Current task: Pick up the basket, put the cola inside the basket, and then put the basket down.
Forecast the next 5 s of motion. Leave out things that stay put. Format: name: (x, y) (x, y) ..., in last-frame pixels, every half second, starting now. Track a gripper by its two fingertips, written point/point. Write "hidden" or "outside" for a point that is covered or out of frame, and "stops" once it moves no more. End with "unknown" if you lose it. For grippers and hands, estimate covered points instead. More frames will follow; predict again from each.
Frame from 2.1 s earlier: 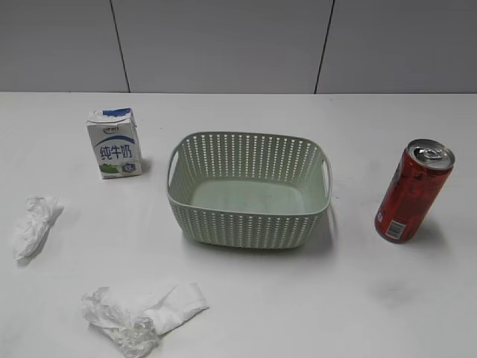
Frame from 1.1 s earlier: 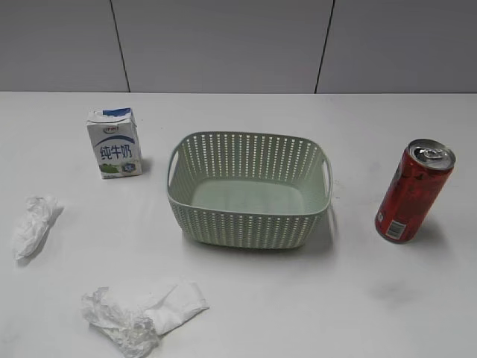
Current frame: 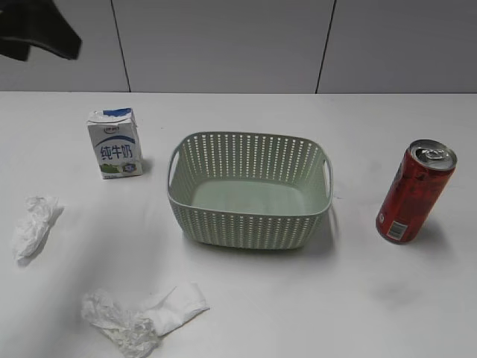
green plastic basket: (250, 191) (250, 191) (248, 191) (244, 187) (251, 177) (258, 167) stops
robot's left gripper: (26, 52)/(68, 52) (145, 115)/(183, 121) (153, 174)/(187, 180) (177, 182)/(177, 182) (171, 158)/(171, 158) (175, 156)/(175, 156) stops
robot's right gripper: outside outside outside outside outside outside (457, 89)/outside (401, 133)/(437, 131) (398, 138)/(433, 135) (465, 61)/outside outside

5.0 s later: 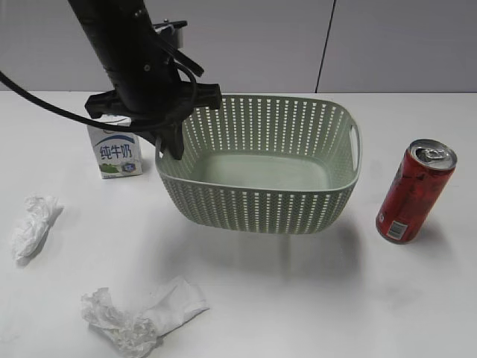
green plastic basket: (259, 163) (259, 164) (258, 168) (256, 167) (256, 168) (255, 168) (255, 168) (255, 168) (255, 169) (257, 177) (265, 186)
red cola can: (414, 190) (414, 190) (414, 190) (414, 190) (414, 190) (414, 190) (414, 191) (414, 192) (417, 177) (415, 103) (332, 109)
robot's left gripper: (178, 155)/(178, 155) (177, 155)/(177, 155) (175, 157)/(175, 157) (175, 157)/(175, 157) (174, 157)/(174, 157) (173, 157)/(173, 157) (173, 157)/(173, 157) (173, 157)/(173, 157) (173, 157)/(173, 157) (177, 165)/(177, 165) (189, 173)/(189, 173)
robot's right gripper: outside outside outside outside outside (464, 123)/outside (413, 155)/(459, 151) (397, 181)/(439, 168) (403, 171)/(439, 161) (430, 50)/(473, 42) (308, 62)/(347, 42)

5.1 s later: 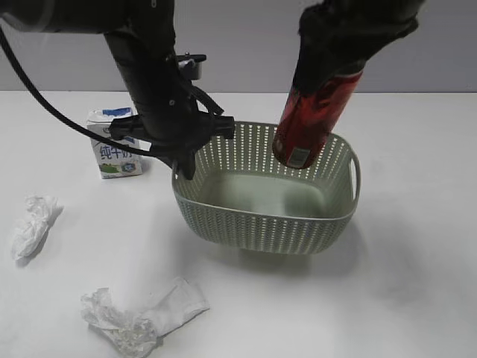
green plastic basket: (266, 187) (267, 188) (271, 188) (275, 185) (268, 178) (258, 174) (254, 178) stops
red cola can: (318, 110) (302, 164) (302, 164) (305, 157) (297, 148) (284, 145) (278, 151) stops
robot's left gripper: (191, 175)/(191, 175) (192, 174)/(192, 174) (195, 177)/(195, 177) (199, 179)/(199, 179) (197, 181)/(197, 181) (181, 167)/(181, 167) (185, 179)/(185, 179) (184, 179)/(193, 178) (145, 131)/(192, 125) outside/(36, 59) outside
robot's right gripper: (297, 82)/(334, 62) (275, 150)/(308, 129) (258, 110)/(301, 89) (413, 44)/(462, 39) outside outside outside outside outside outside outside

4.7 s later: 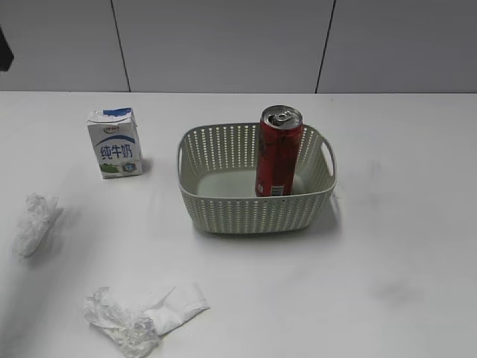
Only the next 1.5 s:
robot's left gripper: outside/(2, 65) outside outside outside

